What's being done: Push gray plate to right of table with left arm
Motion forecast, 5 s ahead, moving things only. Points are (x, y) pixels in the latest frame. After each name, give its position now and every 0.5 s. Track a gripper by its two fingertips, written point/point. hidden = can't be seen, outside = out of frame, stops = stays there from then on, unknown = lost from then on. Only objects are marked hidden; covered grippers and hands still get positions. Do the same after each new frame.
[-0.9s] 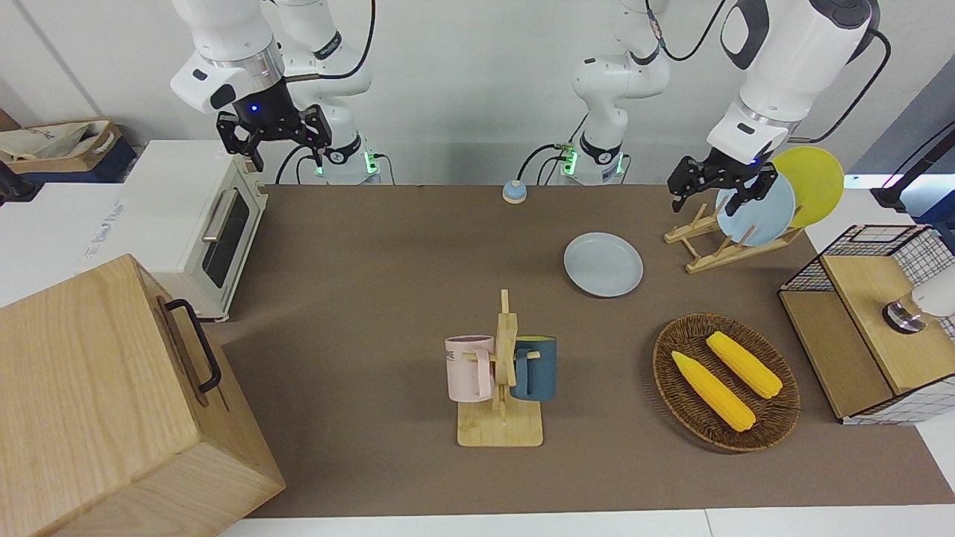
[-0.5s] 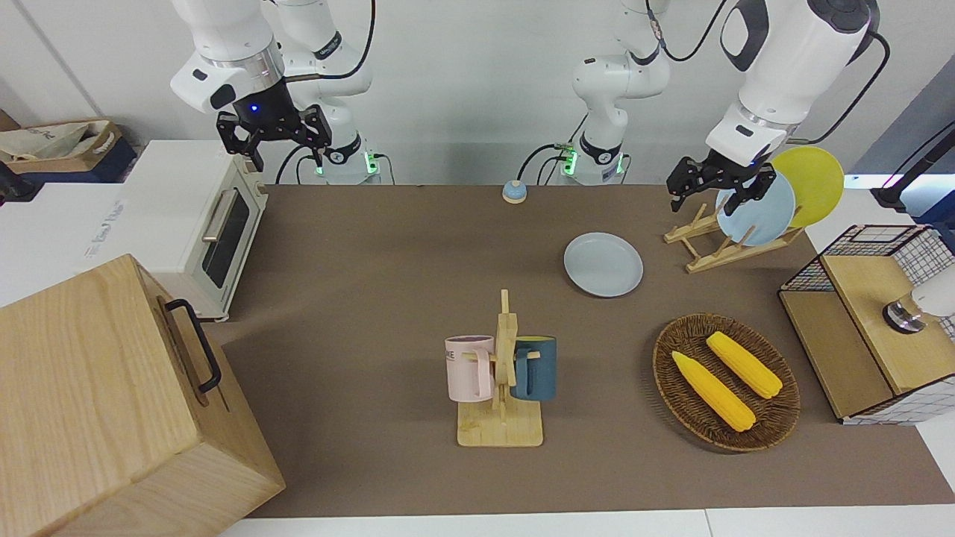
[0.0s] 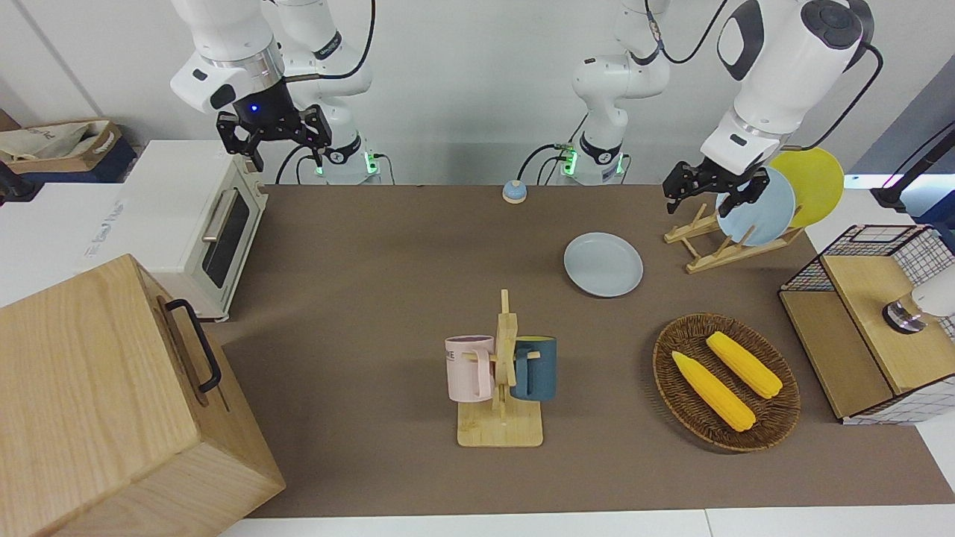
gray plate: (603, 264) (603, 264) (603, 264) (603, 264) (603, 264) (603, 264) (605, 263) (606, 263) (590, 264) (559, 266) (524, 267)
right gripper: (668, 212)/(722, 216) (662, 222)/(711, 225) (649, 237)/(695, 239) (635, 252)/(677, 254) (628, 259)/(666, 259) (625, 261)/(661, 262) (636, 265)/(645, 265) (639, 265)/(643, 265) (622, 267)/(626, 267) (591, 268)/(595, 268) (557, 270)/(561, 270)

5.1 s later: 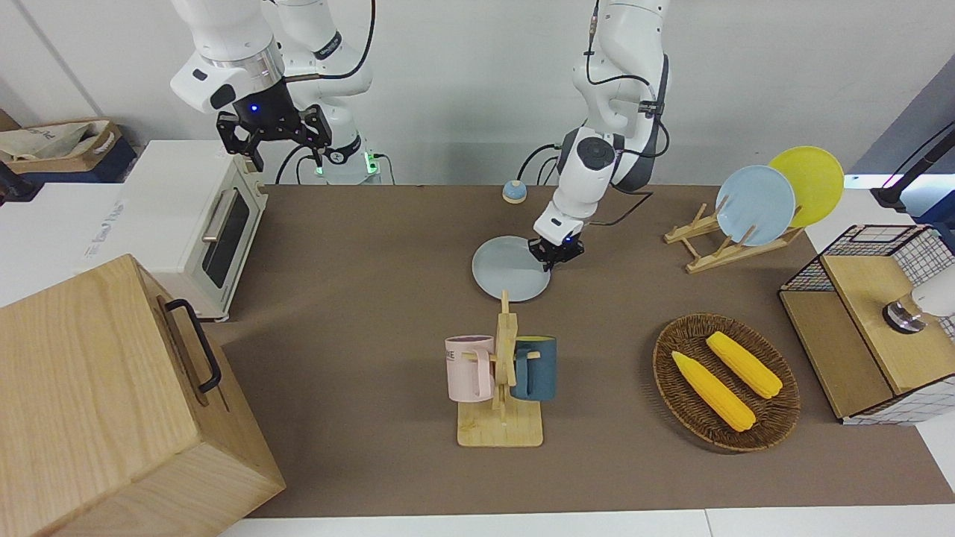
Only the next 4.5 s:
gray plate: (512, 268) (467, 271) (429, 272) (402, 271) (394, 270) (387, 269) stops
right gripper: (545, 270)/(549, 270) (501, 272)/(505, 272) (464, 272)/(469, 272) (439, 271)/(448, 271) (437, 270)/(459, 271) (435, 269)/(470, 270) (453, 267)/(495, 268) (504, 259)/(548, 261) (568, 244)/(615, 248) (610, 233)/(660, 237)

